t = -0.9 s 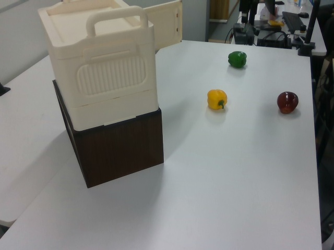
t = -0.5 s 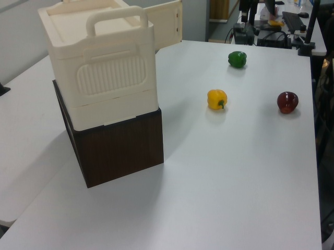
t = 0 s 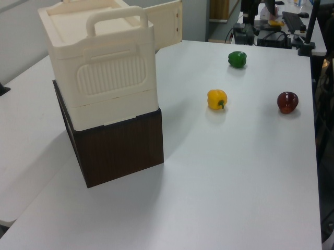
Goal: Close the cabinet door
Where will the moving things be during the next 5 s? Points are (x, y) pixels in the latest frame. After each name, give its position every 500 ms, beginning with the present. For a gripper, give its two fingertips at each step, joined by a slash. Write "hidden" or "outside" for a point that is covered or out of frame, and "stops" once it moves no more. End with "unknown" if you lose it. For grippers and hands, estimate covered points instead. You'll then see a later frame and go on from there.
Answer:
cream plastic cabinet door: (157, 29) (157, 29) (157, 29) (157, 29) (157, 29) (157, 29) (157, 29) (159, 30) (163, 33) (164, 35) (162, 41)
gripper: (254, 16)/(246, 24) (257, 27)/(257, 27) (244, 22)/(244, 22) (209, 1)/(209, 1) outside outside (171, 9)/(171, 9) (174, 24)/(174, 24) (178, 38)/(178, 38) (179, 48)/(179, 48) (174, 55)/(174, 55)

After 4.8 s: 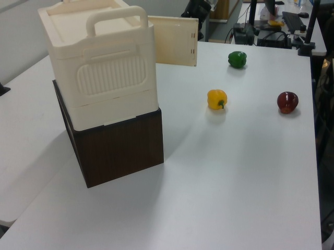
cream plastic cabinet door: (164, 40) (157, 45) (147, 48) hidden hidden hidden hidden hidden hidden hidden hidden
gripper: (176, 53)/(176, 53) (169, 58)/(169, 58) (158, 64)/(157, 63) (149, 68)/(148, 67) (148, 68)/(147, 68) (168, 75)/(168, 74) (202, 71)/(200, 72) (221, 63)/(219, 64) (236, 44)/(231, 51) (249, 35)/(244, 45) (258, 40)/(252, 49)

